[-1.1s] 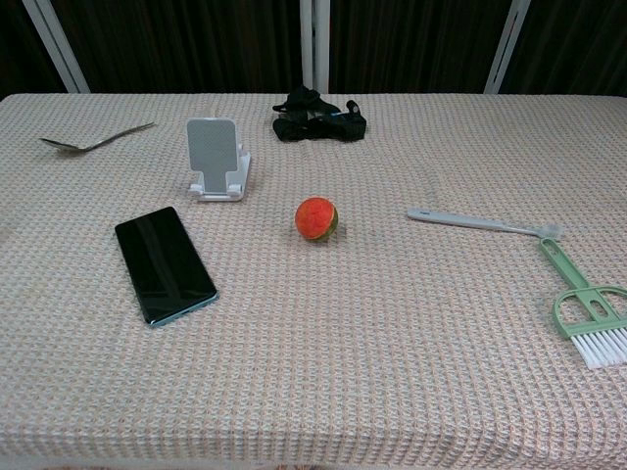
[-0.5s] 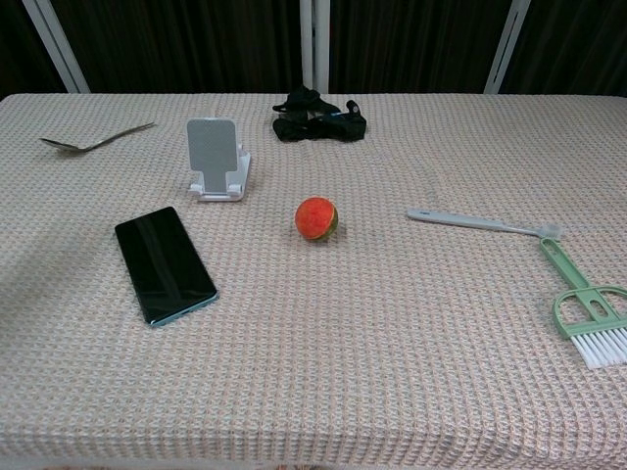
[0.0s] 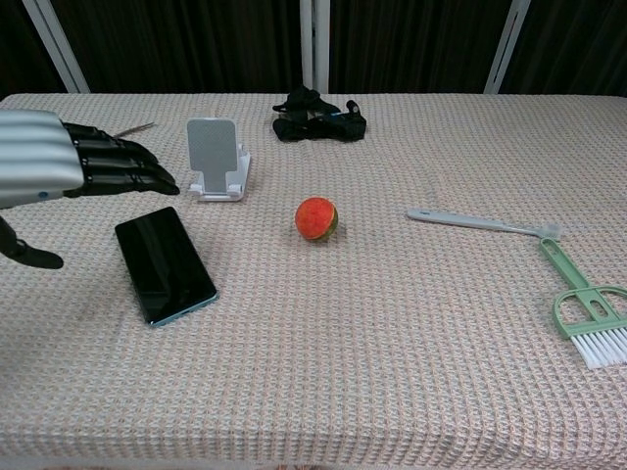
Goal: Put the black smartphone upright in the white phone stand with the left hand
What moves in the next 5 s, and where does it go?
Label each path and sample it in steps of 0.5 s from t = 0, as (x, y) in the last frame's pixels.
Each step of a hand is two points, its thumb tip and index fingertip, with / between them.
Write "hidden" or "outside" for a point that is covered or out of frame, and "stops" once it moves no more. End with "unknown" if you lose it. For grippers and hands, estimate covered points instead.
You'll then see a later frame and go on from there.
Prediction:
black smartphone: (165, 264) (165, 264) (165, 264) (163, 266) (155, 268) (150, 253) (132, 206) (118, 141) (144, 80) (200, 79) (209, 96)
left robot hand: (61, 262)/(177, 191) (96, 255)/(208, 222) (103, 257)/(206, 230) (106, 254)/(198, 232) (104, 253)/(180, 232) (95, 243)/(168, 211) (74, 204)/(144, 166) (58, 145)/(125, 104) (84, 54)/(150, 27) (153, 59)/(221, 40) (169, 81)/(235, 77)

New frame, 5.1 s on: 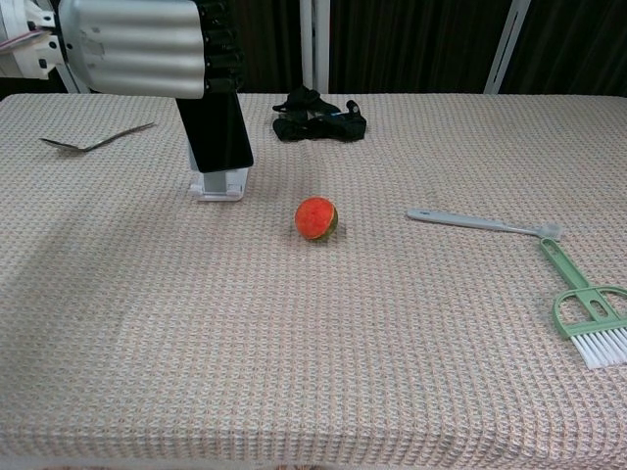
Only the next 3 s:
black smartphone: (210, 100) (196, 112) (201, 123) (204, 127) (209, 125) stops
left robot hand: (170, 86)/(236, 84) (161, 99)/(228, 99) (167, 111)/(232, 110) (168, 118)/(237, 117) (165, 119)/(249, 124) (136, 109)/(227, 99) (53, 82)/(147, 8)

